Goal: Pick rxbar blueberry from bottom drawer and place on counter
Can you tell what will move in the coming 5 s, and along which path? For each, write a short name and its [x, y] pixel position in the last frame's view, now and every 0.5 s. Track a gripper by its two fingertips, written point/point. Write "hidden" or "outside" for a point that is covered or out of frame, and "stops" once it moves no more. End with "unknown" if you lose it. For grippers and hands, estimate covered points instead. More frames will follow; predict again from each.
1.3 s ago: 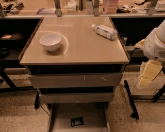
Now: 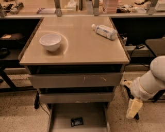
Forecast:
robot gripper: [122, 83]/[128, 118] [120, 86]/[126, 118] [118, 89]/[123, 119] [114, 96]/[118, 123] [112, 100]/[115, 125] [110, 101]/[114, 126] [106, 107]/[110, 130] [102, 112]/[107, 131] [100, 111]/[104, 131] [99, 111]/[101, 131] [97, 112]/[101, 131]

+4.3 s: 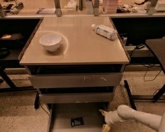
robot gripper: [99, 110]/[102, 131] [97, 112]/[101, 131] [94, 113]/[98, 131] [90, 113]/[95, 131] [87, 114]/[92, 131] [87, 114]/[92, 131] [88, 112]/[89, 131] [85, 110]/[86, 131] [82, 110]/[84, 131] [81, 110]/[84, 131] [80, 111]/[83, 131]

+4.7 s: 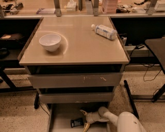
dark blue snack bar: [77, 123] [77, 123] [77, 123] [77, 123] [77, 123] [78, 123] [77, 122] [77, 121] [78, 122] [78, 121] [80, 120]
robot gripper: [80, 110]/[84, 131] [80, 112]/[83, 131] [79, 113]/[83, 131] [79, 114]/[82, 130] [79, 118]/[81, 128] [79, 119]/[80, 127] [79, 117]/[80, 126] [79, 116]/[79, 125] [79, 118]/[79, 125] [79, 118]/[79, 125] [81, 117]/[82, 124]

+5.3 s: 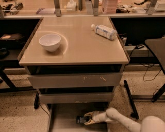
dark blue snack bar: [83, 120] [87, 121] [88, 124] [90, 122] [92, 123] [94, 119] [96, 109] [97, 103] [97, 98] [96, 93] [95, 88]
robot gripper: [84, 116]/[84, 124] [88, 117]/[88, 126] [90, 120]/[90, 129] [92, 118]/[92, 127] [94, 119]/[94, 128] [96, 115]/[97, 125] [98, 105]/[98, 115] [99, 99]/[100, 109] [99, 93]/[99, 104] [98, 88]/[99, 99] [97, 84]/[98, 95]

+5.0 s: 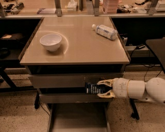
dark blue snack bar: [95, 88] [95, 85] [92, 80] [89, 73] [90, 58] [91, 44] [88, 43] [90, 42] [93, 39] [96, 37] [96, 38]
robot gripper: [97, 84]/[98, 95] [97, 80]/[98, 92] [96, 73]/[97, 88] [93, 66]/[94, 81] [94, 50]/[95, 66] [95, 38]/[95, 52] [92, 38]/[90, 50] [93, 37]/[91, 49] [98, 35]/[93, 44] [100, 34]/[94, 41] [101, 35]/[95, 40]

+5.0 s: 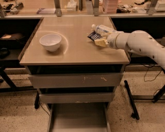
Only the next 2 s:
dark blue snack bar: [96, 38] [92, 38] [91, 38] [92, 38] [93, 41]
robot gripper: [101, 35]/[95, 40] [97, 35]/[91, 41] [96, 35]/[90, 40] [99, 33]/[90, 41] [104, 30]/[87, 45]

